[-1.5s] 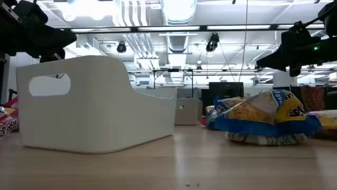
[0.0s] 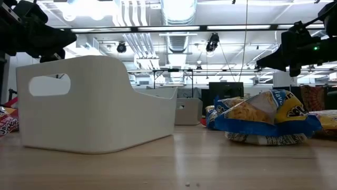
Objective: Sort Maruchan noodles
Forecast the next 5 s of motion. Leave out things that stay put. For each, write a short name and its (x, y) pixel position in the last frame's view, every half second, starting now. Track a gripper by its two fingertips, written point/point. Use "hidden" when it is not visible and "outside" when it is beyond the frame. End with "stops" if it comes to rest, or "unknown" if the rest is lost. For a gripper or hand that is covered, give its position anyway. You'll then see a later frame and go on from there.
robot's left gripper: (75, 39)/(75, 39) (75, 38)/(75, 38) (75, 38)/(75, 38) (77, 30)/(77, 30) (77, 15)/(77, 15) (80, 14)/(80, 14) (85, 18)/(85, 18) (87, 20)/(87, 20) (87, 12)/(87, 12) (85, 2)/(85, 2) outside
robot's right gripper: (256, 72)/(256, 72) (256, 72)/(256, 72) (256, 72)/(256, 72) (256, 72)/(256, 72) (256, 72)/(256, 72) (255, 75)/(255, 75) (256, 89)/(256, 89) (241, 54)/(241, 54) (225, 52)/(225, 52) (253, 69)/(253, 69) (265, 90)/(265, 90)

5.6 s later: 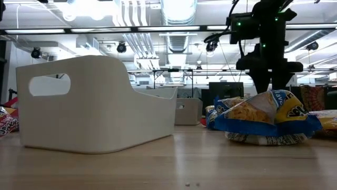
red noodle packet: (222, 120) (221, 120) (220, 120) (220, 120) (219, 119) (216, 116) (215, 104) (215, 92) (204, 78) (186, 67) (184, 75)
robot's right gripper: (262, 101)/(275, 101) (256, 112)/(267, 108) (246, 112)/(255, 109) (233, 105)/(246, 107) (224, 106)/(239, 110) (218, 111)/(230, 117) (219, 112)/(220, 112) (220, 87)/(220, 87) (212, 68)/(212, 68) (191, 60)/(191, 60) (191, 71)/(191, 71)

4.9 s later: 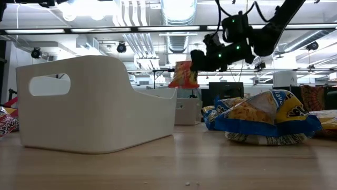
red noodle packet: (184, 75) (182, 76) (155, 75) (129, 75) hidden hidden hidden hidden hidden hidden hidden
robot's right gripper: (191, 70)/(191, 70) (187, 69)/(187, 69) (162, 62)/(162, 62) (135, 64)/(135, 64) (123, 74)/(123, 74) (123, 79)/(123, 79) (115, 77)/(115, 77) (116, 85)/(116, 85) (115, 87)/(117, 88) (115, 82)/(119, 83) (120, 55)/(122, 56)

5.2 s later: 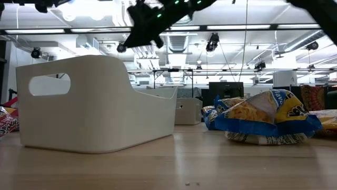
robot's left gripper: outside (92, 5)/(92, 5) (102, 7)/(102, 7) outside (93, 49)/(93, 49) (37, 88)/(37, 88) (31, 95)/(37, 100) (13, 114)/(22, 123) (9, 123)/(12, 128) (28, 107)/(28, 107) (95, 40)/(95, 40)
robot's right gripper: (126, 44)/(127, 45) (167, 39)/(167, 41) (203, 22)/(203, 24) (226, 11)/(225, 13) (236, 8)/(236, 9) stops

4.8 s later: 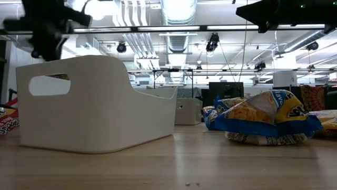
blue and yellow noodle packet: (66, 83) (125, 21) (135, 16) (133, 20) (133, 21) (133, 18) (133, 19) (140, 37) (146, 46) (142, 60) (140, 78)
robot's left gripper: (62, 68)/(62, 68) (125, 1)/(125, 1) outside outside outside (134, 4)/(133, 4) (115, 6)/(111, 7) (101, 10)/(102, 10) stops
robot's right gripper: (236, 10)/(235, 12) (233, 7)/(233, 9) (211, 4)/(209, 9) (173, 3)/(169, 20) outside/(142, 14) (144, 5)/(141, 11) (142, 8)/(142, 11) (148, 20)/(149, 22) (146, 33)/(147, 35) (141, 51)/(142, 52) (142, 67)/(143, 68)

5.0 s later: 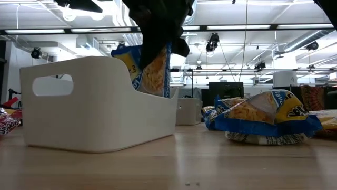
blue and yellow noodle packet: (140, 78) (138, 90) stops
robot's left gripper: (101, 11)/(102, 11) (101, 11)/(103, 11) (103, 13)/(104, 13) (110, 17)/(109, 18) stops
robot's right gripper: (142, 67)/(143, 68) (144, 68)/(151, 73) (167, 45)/(171, 50) (186, 45)/(187, 50) (218, 82)/(218, 84) (226, 97)/(225, 99) (225, 110)/(224, 115) (223, 114)/(222, 115) (216, 88)/(216, 88) (217, 90)/(218, 95) (224, 116)/(223, 123)

